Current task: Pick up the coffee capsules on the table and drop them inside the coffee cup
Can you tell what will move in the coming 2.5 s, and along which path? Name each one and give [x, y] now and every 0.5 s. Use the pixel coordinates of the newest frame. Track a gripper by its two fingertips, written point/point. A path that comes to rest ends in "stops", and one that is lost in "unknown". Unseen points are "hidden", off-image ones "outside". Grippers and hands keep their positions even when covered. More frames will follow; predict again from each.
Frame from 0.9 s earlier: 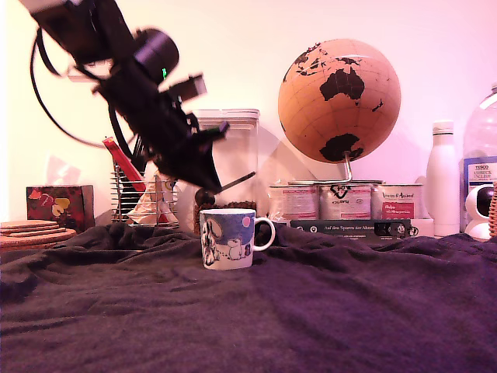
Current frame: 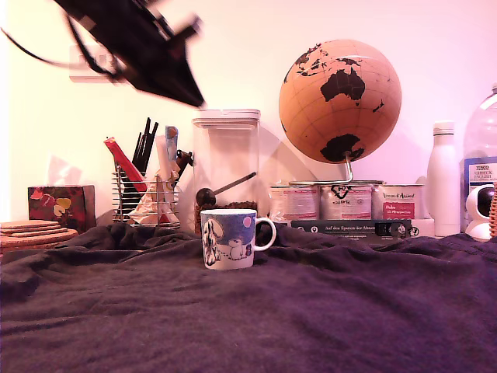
gripper: [198, 103]/[198, 103] [133, 124]/[133, 124] [76, 152]/[77, 152] [14, 181]/[14, 181] outside outside

